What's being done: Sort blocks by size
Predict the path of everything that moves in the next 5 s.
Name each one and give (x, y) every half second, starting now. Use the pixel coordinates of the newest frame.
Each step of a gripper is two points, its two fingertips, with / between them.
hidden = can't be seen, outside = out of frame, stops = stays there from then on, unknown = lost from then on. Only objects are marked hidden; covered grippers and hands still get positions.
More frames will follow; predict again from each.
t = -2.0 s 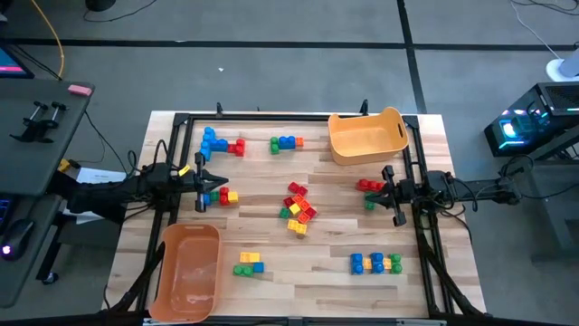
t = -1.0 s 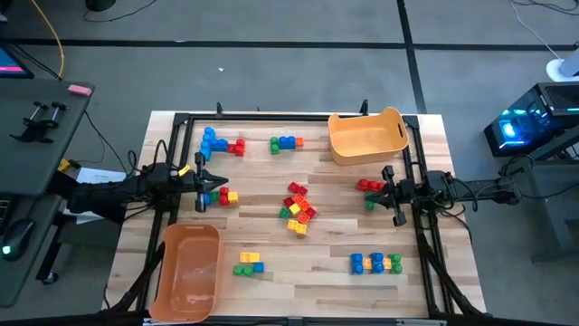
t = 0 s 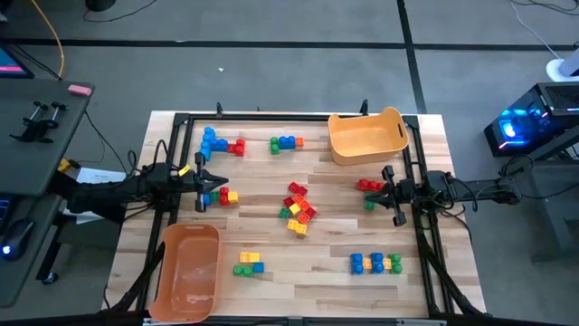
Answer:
robot's right gripper: (365, 199)/(365, 199) (365, 199)/(365, 199) (365, 199)/(365, 199) (365, 199)/(365, 199) (365, 199)/(365, 199) (365, 199)/(365, 199) (365, 199)/(365, 199) (365, 199)/(365, 199) (365, 199)/(365, 199) (406, 148)/(405, 148) (374, 189)/(379, 177)

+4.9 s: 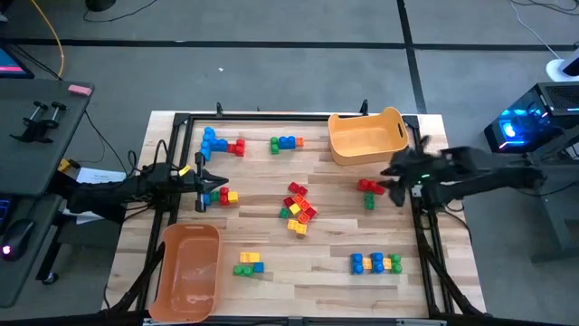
long red block: (371, 187) (371, 187) (371, 187) (372, 187) hidden (367, 141) stops
robot's right gripper: (376, 185)/(380, 176) (363, 193)/(371, 181) (363, 189)/(369, 176) (365, 191)/(368, 182) (348, 154)/(352, 147) (365, 118)/(375, 110) (348, 157)/(360, 146) (385, 246)/(405, 237) (388, 256)/(408, 253) (387, 258)/(406, 255) (390, 257)/(404, 256)

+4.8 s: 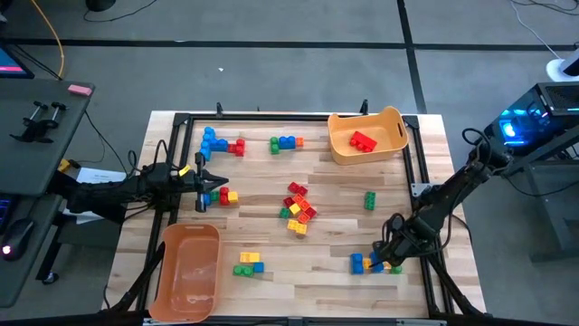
green block: (395, 264) (395, 264) (396, 262) hidden hidden hidden (346, 146) stops
small yellow block: (387, 264) hidden (393, 284) stops
robot's right gripper: (389, 257)/(405, 255) (387, 262)/(400, 260) (392, 255)/(400, 254) (391, 252)/(398, 251) (371, 167)/(377, 167) (363, 125)/(373, 124) (347, 155)/(356, 150) (385, 235)/(400, 232) (371, 252)/(387, 249) (368, 257)/(383, 255) (369, 255)/(382, 253)

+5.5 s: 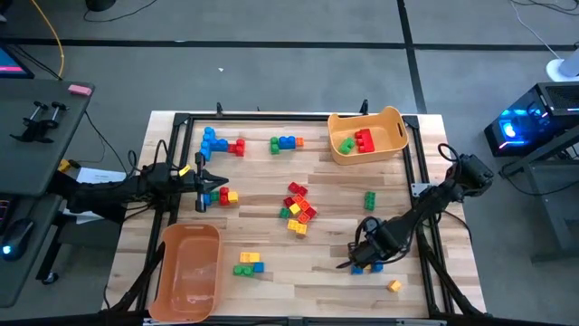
blue block: (376, 263) (390, 236) hidden hidden hidden (346, 149) stops
blue block: (356, 264) (356, 264) (356, 264) (356, 264) (356, 264) (356, 264) (356, 264) (356, 265) (358, 217) (359, 170) (360, 138)
robot's right gripper: (369, 254)/(379, 252) (382, 225)/(390, 223) (358, 137)/(365, 136) (353, 121)/(363, 121) (346, 176)/(355, 172) (355, 252)/(367, 249) (351, 261)/(363, 258) (349, 262)/(361, 260) (343, 240)/(349, 238) (355, 135)/(362, 134) (351, 121)/(365, 120)

